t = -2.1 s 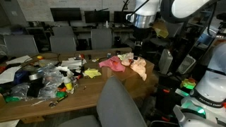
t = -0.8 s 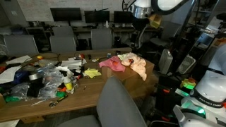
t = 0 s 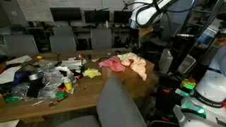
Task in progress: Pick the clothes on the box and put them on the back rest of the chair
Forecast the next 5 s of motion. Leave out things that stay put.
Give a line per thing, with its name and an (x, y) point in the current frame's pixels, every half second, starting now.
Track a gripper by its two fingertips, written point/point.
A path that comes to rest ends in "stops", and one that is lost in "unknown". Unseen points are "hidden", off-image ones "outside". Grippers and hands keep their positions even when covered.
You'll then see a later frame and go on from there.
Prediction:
peach printed shirt: (136, 65) (136, 65) (136, 65) (136, 65) (136, 65) (136, 65) (136, 65) (135, 64) (131, 61) (129, 59) (131, 61)
gripper: (133, 44)/(127, 48) (134, 52)/(128, 56) (134, 55)/(128, 59) (134, 58)/(127, 62) (134, 56)/(128, 59) (133, 56)/(128, 59) (131, 59)/(130, 59) (130, 57)/(130, 57) (131, 46)/(131, 46) (134, 37)/(134, 38) (132, 39)/(132, 40)

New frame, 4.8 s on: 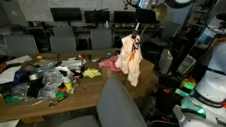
peach printed shirt: (130, 59) (134, 65) (137, 71) (139, 77) (135, 79) (131, 81) (126, 84) (123, 90) (122, 94) (122, 95) (120, 96)
gripper: (133, 37)/(133, 38) (132, 43)/(132, 44) (137, 52)/(137, 52) (142, 57)/(143, 58) (139, 59)/(140, 59) (132, 61)/(132, 62) (123, 66)/(124, 67) (117, 77)/(117, 77) (116, 83)/(116, 84) (115, 86)/(116, 87) (115, 85)/(117, 89)

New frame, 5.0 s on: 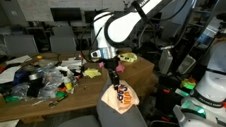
gripper: (115, 85)/(117, 89) (113, 78)/(117, 85) (114, 63)/(114, 68) (117, 46)/(114, 49) (120, 40)/(115, 44) (126, 39)/(119, 43) (130, 43)/(123, 48) (132, 49)/(124, 54) (130, 50)/(123, 54) (132, 52)/(125, 56) (133, 56)/(126, 60)

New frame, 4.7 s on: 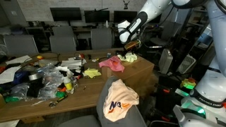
pale green cloth: (128, 57) (128, 57) (128, 57) (128, 57) (127, 57) (127, 56) (125, 51) (123, 45) (123, 51) (126, 63) (134, 73)
gripper: (133, 54)/(126, 58) (133, 58)/(126, 61) (133, 59)/(126, 62) (132, 62)/(128, 63) (130, 62)/(130, 62) (128, 58)/(128, 58) (125, 47)/(124, 47) (126, 39)/(126, 39) (127, 44)/(127, 45) (130, 54)/(130, 54) (139, 61)/(140, 61)

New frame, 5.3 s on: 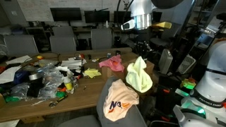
pale green cloth: (139, 76) (135, 79) (127, 82) (122, 86) (120, 87) (119, 87) (119, 86) (119, 86) (116, 87) (113, 89) (113, 89)
gripper: (143, 63)/(144, 64) (139, 66)/(140, 67) (131, 69)/(132, 70) (128, 74)/(128, 75) (129, 77)/(129, 78) (130, 78)/(130, 79) (130, 77)/(130, 78) (129, 76)/(130, 78) (129, 72)/(130, 81) (128, 70)/(130, 81) (129, 55)/(128, 66)

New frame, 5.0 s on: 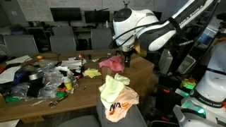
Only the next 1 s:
gripper: (129, 55)/(128, 66) (139, 44)/(134, 52) (142, 45)/(137, 51)

